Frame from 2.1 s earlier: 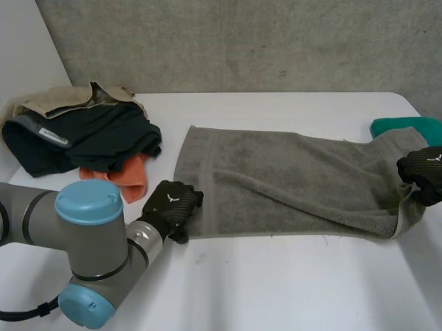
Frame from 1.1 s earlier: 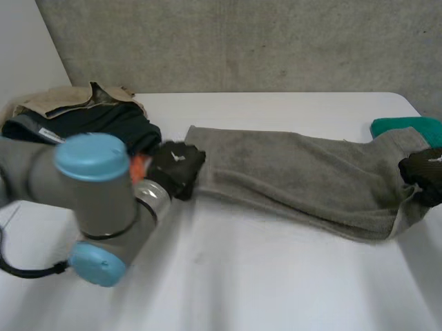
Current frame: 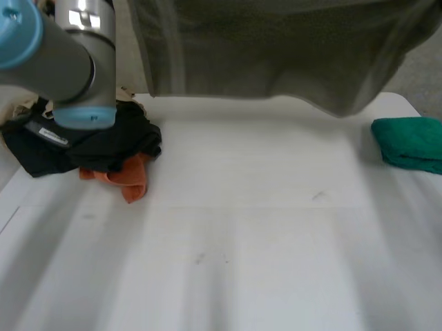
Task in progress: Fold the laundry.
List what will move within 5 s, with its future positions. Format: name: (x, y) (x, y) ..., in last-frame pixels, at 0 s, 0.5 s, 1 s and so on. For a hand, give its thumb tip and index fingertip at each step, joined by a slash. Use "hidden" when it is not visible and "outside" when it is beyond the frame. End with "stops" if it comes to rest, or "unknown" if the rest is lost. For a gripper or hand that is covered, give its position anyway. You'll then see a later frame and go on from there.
grey towel: (278, 41) (267, 147) (276, 221) (281, 207) (285, 194) (288, 188) (307, 194) (301, 198) (272, 199) (258, 200) (247, 203)
left robot hand: outside (142, 169)/(148, 134) (117, 277)/(142, 236) (140, 230)/(161, 185) (162, 183)/(180, 134) (164, 200)/(182, 141) (155, 205)/(173, 142) (170, 199)/(189, 134) (206, 189)/(228, 125) (211, 201)/(230, 139) (209, 219)/(223, 158)
right robot hand: outside (389, 148)/(381, 116) (430, 233)/(412, 206) (426, 203)/(406, 166) (422, 173)/(401, 126) (422, 204)/(400, 165) outside outside (314, 219)/(276, 166) (302, 221)/(268, 168) (286, 222)/(258, 170)

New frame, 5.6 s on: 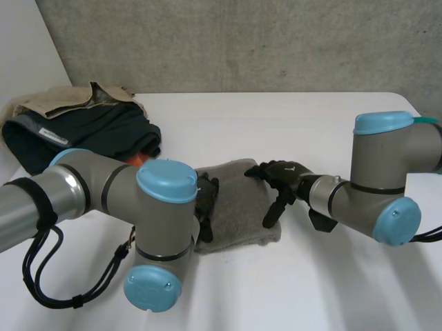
grey towel: (235, 205) (229, 205) (266, 165) (331, 100) (389, 84) (417, 122) (416, 126) stops
dark navy shorts: (83, 139) (83, 139) (83, 139) (83, 139) (83, 139) (83, 139) (83, 139) (84, 139) (98, 146) (164, 178) (230, 210)
left robot hand: (207, 239)/(215, 181) (207, 195)/(228, 130) (211, 176)/(238, 107) (219, 174)/(248, 103) (231, 180)/(264, 106) (250, 196)/(288, 118) (229, 192)/(265, 122) (155, 167)/(175, 123) (105, 150)/(111, 127) (144, 172)/(157, 140) (184, 193)/(202, 153)
right robot hand: (267, 224)/(246, 173) (255, 247)/(222, 191) (284, 208)/(254, 156) (342, 126)/(325, 85) (398, 102)/(393, 68) (430, 140)/(433, 105) outside outside (349, 196)/(321, 132) (358, 201)/(331, 136) (366, 207)/(340, 141)

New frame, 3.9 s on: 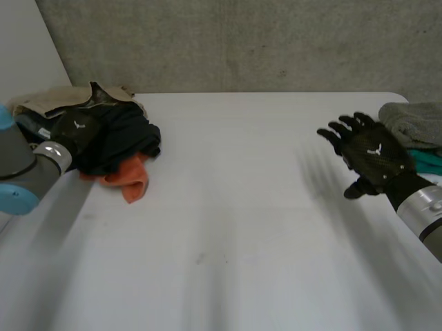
dark navy shorts: (84, 139) (151, 171) (217, 204) (283, 236) (254, 207) (216, 137) (264, 216) (268, 214) (272, 193) (275, 129) (267, 88)
left robot hand: (97, 146)/(102, 124) (136, 168)/(148, 137) (176, 189)/(193, 151) (215, 210)/(239, 164) (193, 199)/(208, 156) (299, 142)/(328, 78) (322, 211)/(367, 141) (237, 200)/(263, 145) (175, 160)/(189, 119) (157, 110)/(171, 76) outside
right robot hand: (347, 194)/(319, 131) (356, 200)/(329, 135) (364, 205)/(338, 140) (373, 211)/(348, 144) (370, 214)/(347, 148) (388, 197)/(370, 131) (398, 179)/(381, 117) (356, 183)/(341, 142) (349, 155)/(333, 127) (376, 110)/(357, 81) outside

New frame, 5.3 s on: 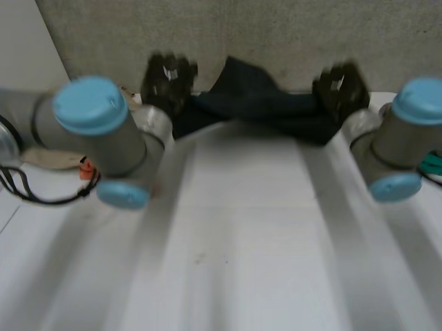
dark navy shorts: (253, 105) (261, 167) (262, 248) (282, 192) (284, 192) (294, 195) (278, 201) (257, 207) (254, 208) (251, 209) (245, 208)
left robot hand: (185, 110)/(195, 70) (177, 226)/(195, 188) (204, 310)/(215, 274) (214, 146)/(223, 116) (215, 148)/(231, 97) (208, 172)/(229, 109) (190, 180)/(210, 110) (184, 177)/(202, 105) (206, 174)/(226, 109) (228, 171)/(250, 112) (228, 174)/(255, 111)
right robot hand: (327, 116)/(315, 84) (333, 210)/(314, 181) (366, 293)/(345, 261) (337, 177)/(325, 152) (364, 180)/(338, 145) (385, 197)/(366, 162) (299, 222)/(280, 188) (221, 233)/(199, 194) (263, 213)/(238, 162) (305, 192)/(277, 130) (288, 221)/(258, 165)

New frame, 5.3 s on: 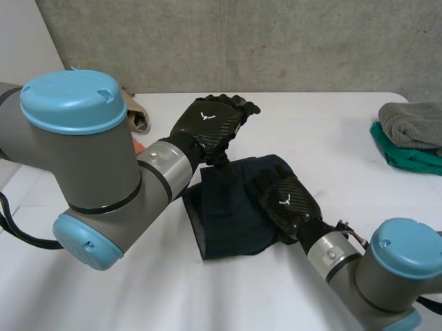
dark navy shorts: (242, 207) (288, 138) (334, 70) (404, 92) (410, 111) stops
khaki shorts: (70, 125) (70, 125) (70, 125) (70, 125) (70, 125) (70, 125) (70, 125) (70, 125) (71, 125) (87, 102) (171, 120)
left robot hand: (228, 176)/(258, 110) (232, 170)/(262, 99) (236, 164)/(266, 88) (247, 173)/(280, 95) (264, 177)/(304, 93) (218, 141)/(250, 53) (110, 109)/(120, 46) (87, 131)/(93, 100) (97, 119)/(99, 89) (107, 88)/(111, 60) (168, 72)/(180, 28)
right robot hand: (278, 238)/(247, 186) (324, 153)/(300, 109) (369, 69)/(353, 32) outside outside outside (345, 158)/(320, 86) (325, 228)/(293, 165) (329, 227)/(298, 164) (333, 225)/(304, 161) (355, 209)/(327, 150)

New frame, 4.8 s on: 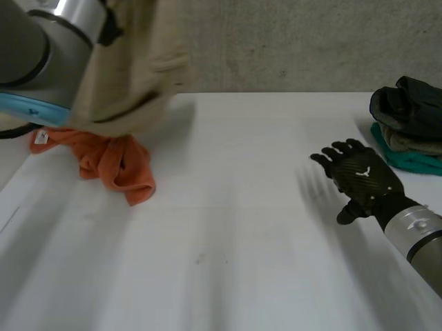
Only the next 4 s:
khaki shorts: (110, 69) (261, 195) (290, 223) (290, 223) (290, 224) (287, 227) (287, 226) (292, 217) (291, 210)
orange towel: (104, 157) (104, 157) (101, 154) (68, 138) (43, 135) stops
left robot hand: (119, 33)/(124, 1) (241, 130)/(262, 67) (123, 184)/(148, 138) (77, 124)/(80, 94) (97, 140)/(104, 93) (157, 239)/(180, 193) (196, 274)/(225, 228) (204, 211)/(223, 168) (204, 191)/(220, 146)
right robot hand: (340, 220)/(311, 157) (377, 193)/(351, 140) (381, 190)/(354, 141) (380, 192)/(349, 144) (378, 193)/(346, 146) (402, 243)/(349, 180) (411, 279)/(342, 207) (396, 294)/(320, 221) (352, 262)/(317, 226)

